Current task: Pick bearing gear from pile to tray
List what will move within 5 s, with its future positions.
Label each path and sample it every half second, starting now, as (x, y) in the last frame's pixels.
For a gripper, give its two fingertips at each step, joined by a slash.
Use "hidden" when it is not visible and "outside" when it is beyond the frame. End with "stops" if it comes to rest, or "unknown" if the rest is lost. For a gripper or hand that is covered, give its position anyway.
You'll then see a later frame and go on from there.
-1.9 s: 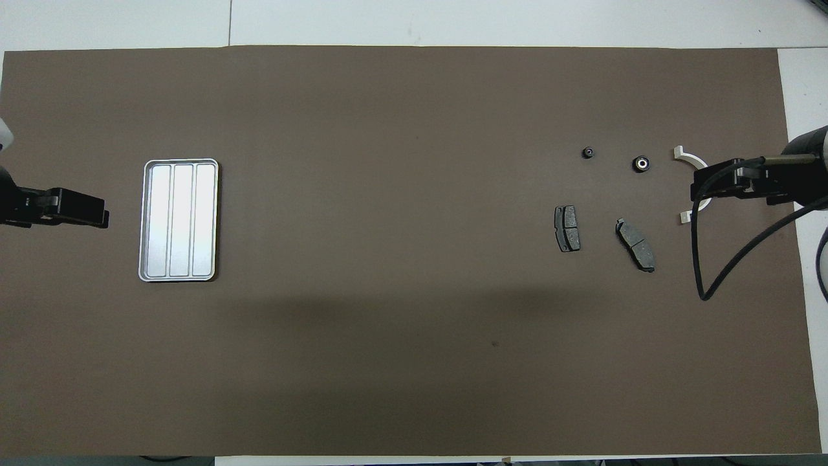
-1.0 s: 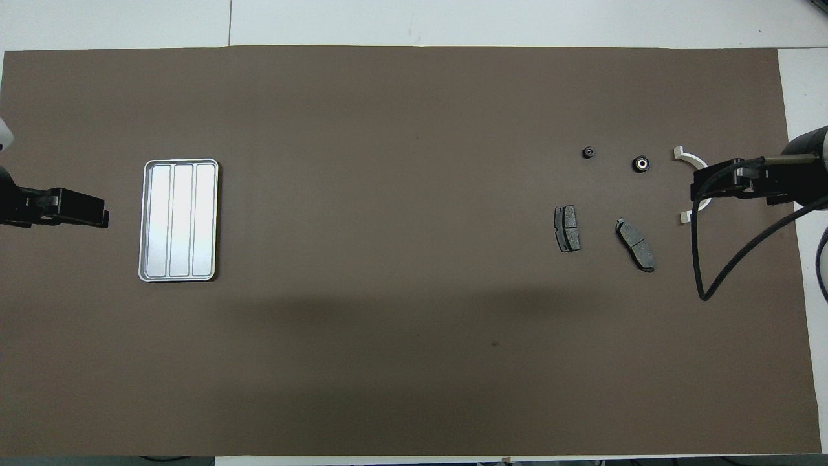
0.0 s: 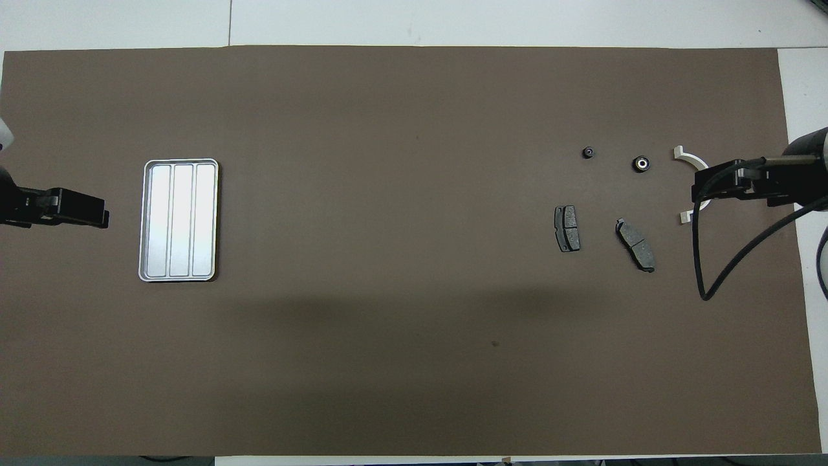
robot's right gripper: (768, 198)/(696, 194) (766, 198)/(696, 193) (739, 194)/(675, 186) (720, 203)/(660, 187) (685, 189)/(633, 170) (655, 180)/(610, 160) (630, 168)/(588, 148) (607, 160)/(568, 139) (606, 157)/(567, 137) (609, 158)/(571, 137) (608, 164)/(569, 143)

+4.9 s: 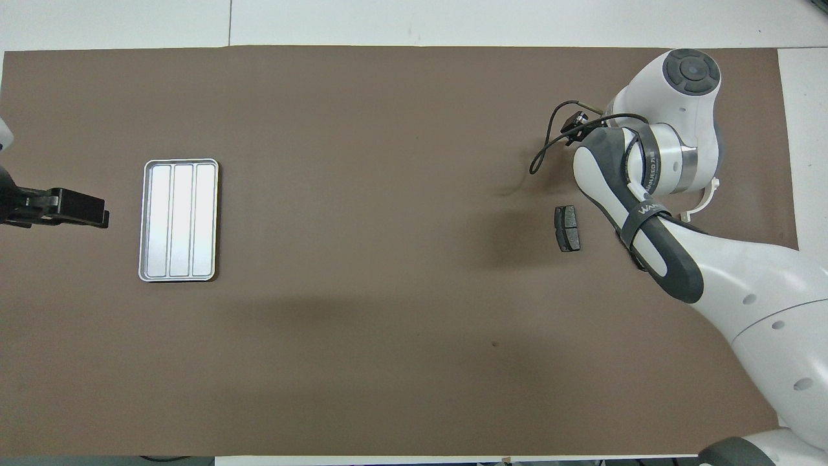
robot's right gripper: (608, 164)/(569, 143) (605, 163)/(570, 143) (601, 159)/(573, 143) (594, 155)/(578, 146) (591, 154)/(581, 148) (590, 155)/(581, 150) (599, 148)/(588, 144) (618, 152)/(605, 148) (623, 157)/(609, 153) (556, 174)/(542, 170) (466, 213)/(454, 206)

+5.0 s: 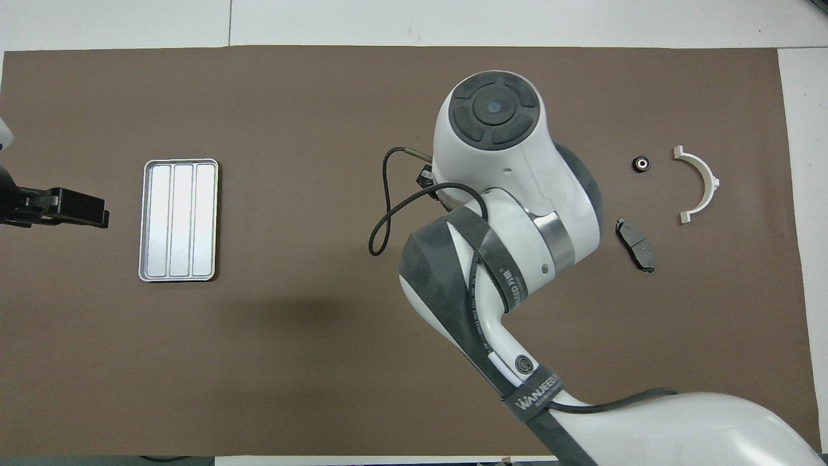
robot's left gripper: (99, 218)/(26, 219) (99, 218)/(26, 219) (99, 218)/(26, 219) (99, 218)/(26, 219) (111, 220)/(38, 220) (119, 232)/(49, 231) (122, 231)/(53, 229) (175, 223)/(109, 221) (314, 213)/(257, 218) (396, 215)/(348, 224) (414, 208)/(368, 217)
robot's right gripper: (468, 212)/(455, 206) (432, 223)/(421, 217) (408, 225)/(398, 219) (400, 217)/(390, 211) (408, 226)/(398, 221) (412, 228)/(398, 220) (443, 216)/(404, 190) (519, 174)/(472, 150) (617, 142)/(560, 132) (677, 136)/(620, 132) (691, 154)/(638, 150)

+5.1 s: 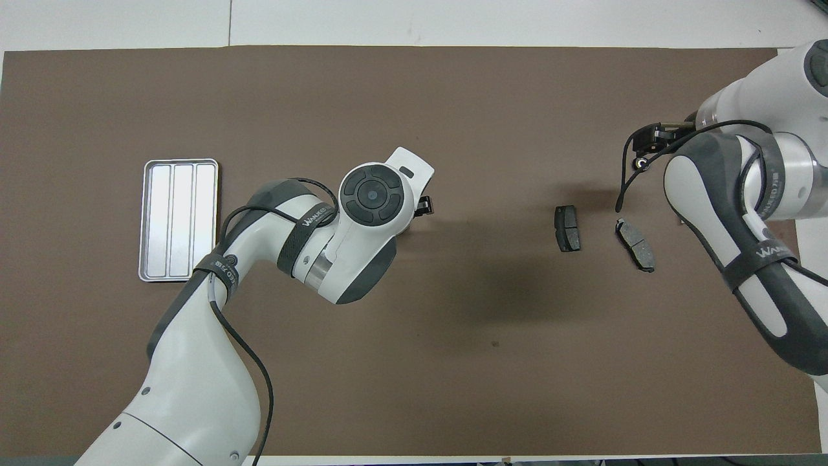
small black bearing gear: hidden hidden hidden hidden hidden hidden (162, 151) (156, 174) (143, 199) (157, 223) (170, 237)
robot's left gripper: (414, 209)/(368, 218) (411, 217)/(367, 225) (415, 219)/(371, 226) (413, 218)/(373, 224) (400, 220)/(387, 222) (373, 192)/(361, 194) (203, 147)/(188, 146) (147, 158)/(134, 156) (144, 193)/(131, 191) (159, 216)/(147, 214) (175, 238)/(163, 237)
robot's right gripper: (691, 156)/(639, 151) (674, 163)/(627, 156) (667, 169)/(623, 158) (663, 173)/(621, 159) (656, 173)/(622, 162) (645, 168)/(629, 163) (646, 170)/(630, 165) (665, 159)/(647, 155) (676, 152)/(655, 149) (645, 154)/(622, 153) (556, 180)/(535, 174)

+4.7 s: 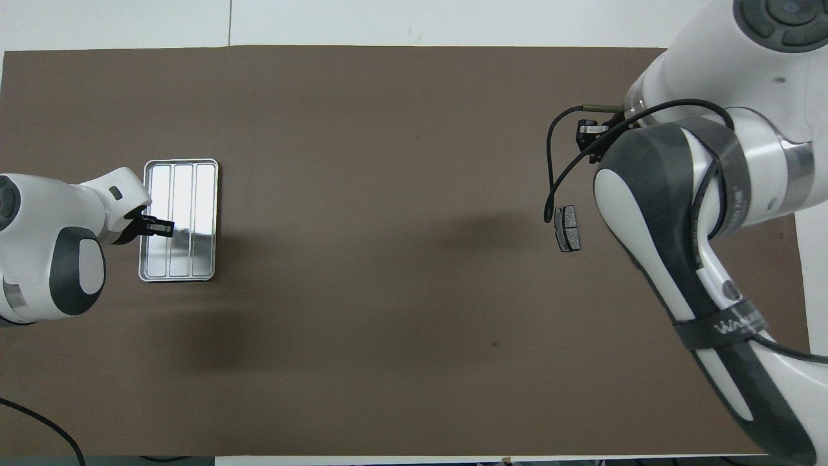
small black bearing gear: (166, 233) (173, 240) (180, 247) (181, 249) (181, 249) (181, 249) (181, 249) (181, 249) hidden hidden hidden
robot's left gripper: (166, 226)/(155, 224) (183, 243)/(172, 241) (186, 245)/(174, 243) (185, 244)/(173, 242) (191, 243)/(160, 238) (190, 228)/(143, 221) (199, 225)/(152, 220) (201, 223)/(154, 220) (216, 222)/(169, 220) (304, 224)/(254, 227) (390, 223)/(340, 232)
robot's right gripper: (613, 161)/(591, 158) (514, 198)/(494, 191) (466, 217)/(447, 209) (435, 226)/(418, 218) (414, 234)/(399, 227) (419, 232)/(404, 225) (418, 230)/(403, 222) (429, 232)/(397, 211) (468, 205)/(428, 179) (544, 177)/(493, 157) (656, 148)/(594, 142)

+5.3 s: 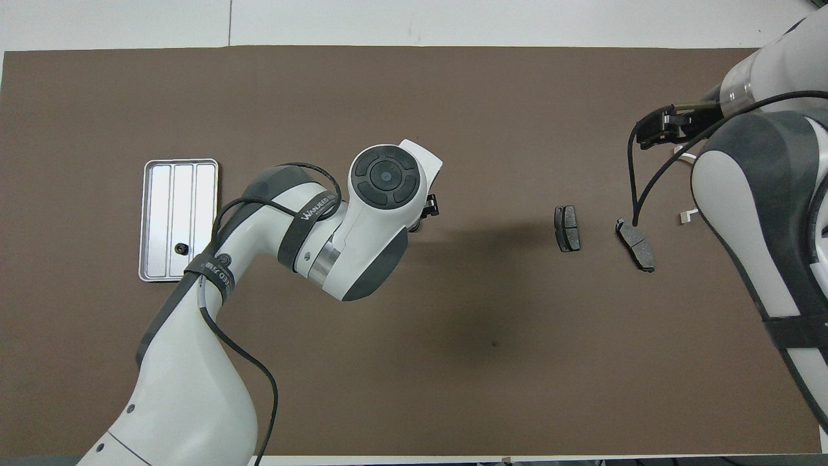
black bearing gear with silver centre: (411, 224) (411, 224) (411, 224) hidden hidden hidden hidden hidden (229, 146) (181, 145) (162, 156)
robot's left gripper: (416, 214)/(368, 224) (423, 199)/(377, 210) (424, 207)/(380, 217) (423, 211)/(380, 221) (428, 222)/(385, 231) (427, 216)/(388, 224) (417, 216)/(401, 220) (404, 208)/(387, 212) (293, 152)/(274, 153) (163, 135)/(143, 132) (175, 152)/(158, 149)
robot's right gripper: (707, 143)/(644, 142) (714, 143)/(650, 144) (711, 144)/(647, 145) (713, 142)/(649, 146) (726, 160)/(660, 164) (744, 184)/(675, 189) (753, 213)/(684, 217) (754, 213)/(684, 217) (753, 207)/(684, 211) stops

